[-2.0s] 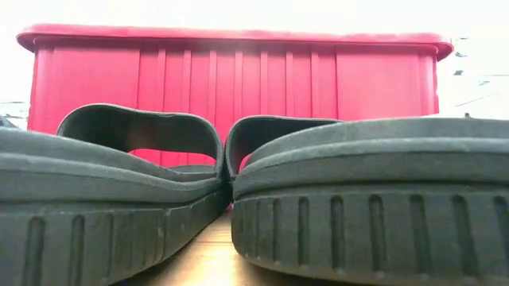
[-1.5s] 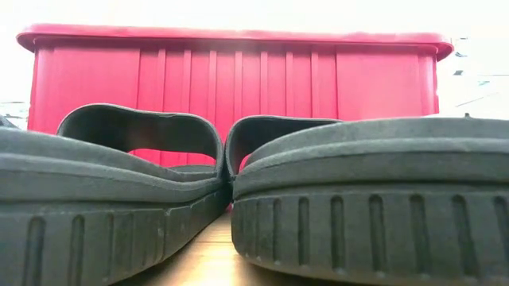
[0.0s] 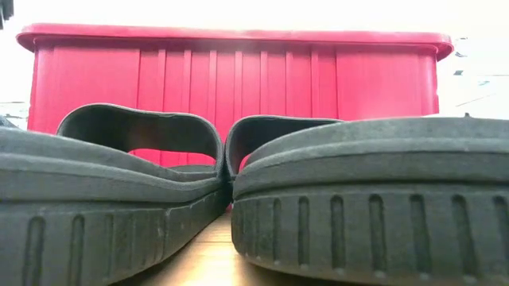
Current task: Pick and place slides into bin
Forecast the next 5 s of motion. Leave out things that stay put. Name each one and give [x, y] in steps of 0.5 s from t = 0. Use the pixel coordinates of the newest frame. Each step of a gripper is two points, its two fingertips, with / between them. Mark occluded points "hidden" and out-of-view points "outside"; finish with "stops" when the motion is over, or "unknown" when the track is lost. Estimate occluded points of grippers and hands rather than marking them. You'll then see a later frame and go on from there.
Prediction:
robot's right gripper: outside outside outside outside outside [458, 60]/[428, 60] [462, 127]/[435, 119] [440, 150]/[422, 139] [430, 140]/[416, 129] [425, 137]/[414, 127] [421, 136]/[420, 135]

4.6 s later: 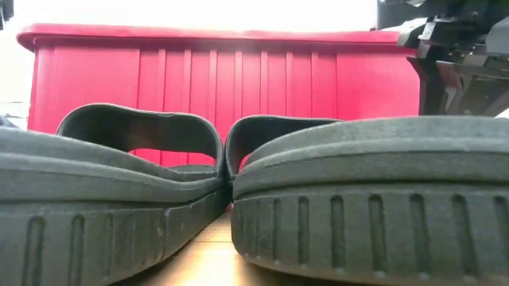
cream slide sandal: hidden hidden [465, 97] [451, 71] hidden hidden hidden [284, 2] [296, 20] [301, 33] hidden
robot's left gripper: outside outside outside outside outside outside outside outside outside outside [168, 6]/outside
robot's right gripper: [423, 136]/[414, 128] [425, 137]/[424, 137] [429, 124]/[428, 124] [444, 21]/[443, 21] outside outside outside outside outside [282, 62]/[282, 62] [275, 88]/[275, 88]

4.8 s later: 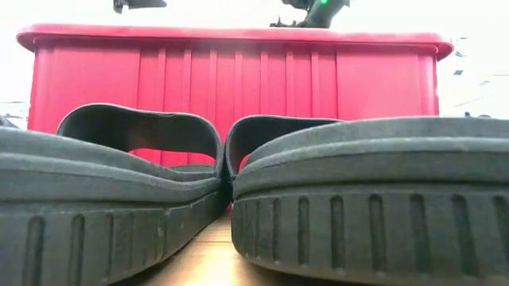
robot's left gripper: [168, 3]/outside [167, 11]/[171, 4] [166, 13]/[171, 5] [168, 11]/[171, 3] [168, 11]/[171, 3] [168, 11]/[171, 3] [168, 12]/[171, 4] [167, 15]/[171, 7] [167, 15]/[170, 8] [168, 14]/[171, 6] [170, 8]/outside
robot's right gripper: [279, 78]/[279, 78] [280, 102]/[280, 102] [285, 116]/[285, 116] [285, 131]/[285, 131] [288, 137]/[288, 137] [287, 137]/[288, 135] [287, 143]/[290, 137] [284, 144]/[288, 139] [296, 150]/[298, 145] [287, 122]/[290, 119] [270, 86]/[273, 85]

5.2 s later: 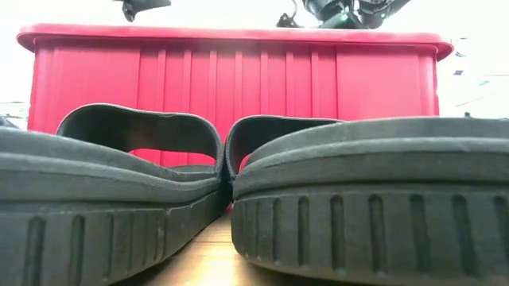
robot's left gripper: [171, 0]/outside outside outside outside outside outside outside outside outside outside outside
robot's right gripper: [259, 72]/[262, 71] [243, 32]/[247, 33] outside outside outside outside outside outside outside outside [292, 45]/[270, 41]

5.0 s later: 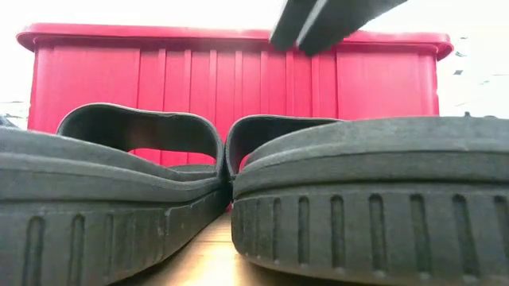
black slide sandal: [372, 197] [372, 197] [372, 183] [371, 172] [369, 163] [368, 153] [371, 113] [369, 95] [314, 36] [232, 14] [183, 2]
robot's right gripper: [292, 45]/[270, 41] [274, 95]/[256, 80] [280, 146]/[263, 124] [275, 145]/[263, 123] [270, 134]/[265, 124] [268, 134]/[268, 133] [274, 112]/[273, 111] [293, 78]/[292, 78] outside outside outside

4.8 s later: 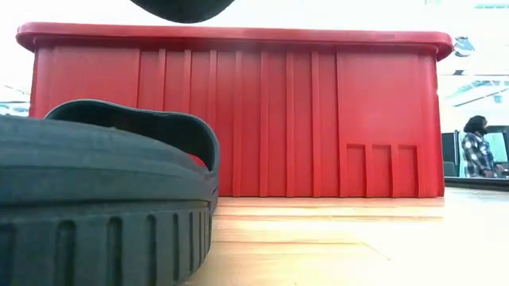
black slide sandal: [183, 2] hidden [243, 2] [254, 10] hidden hidden hidden hidden hidden hidden hidden
robot's left gripper: outside outside outside outside outside outside [200, 18]/[202, 12] [195, 31]/[197, 24] [194, 34]/[196, 27] [195, 32]/[197, 25] [197, 30]/[198, 22]
robot's right gripper: outside outside outside outside [258, 9]/[259, 9] [262, 62]/[263, 61] [252, 85]/[253, 85] [247, 105]/[247, 105] [241, 117]/[241, 116] [243, 125]/[243, 124] [243, 136]/[243, 135]

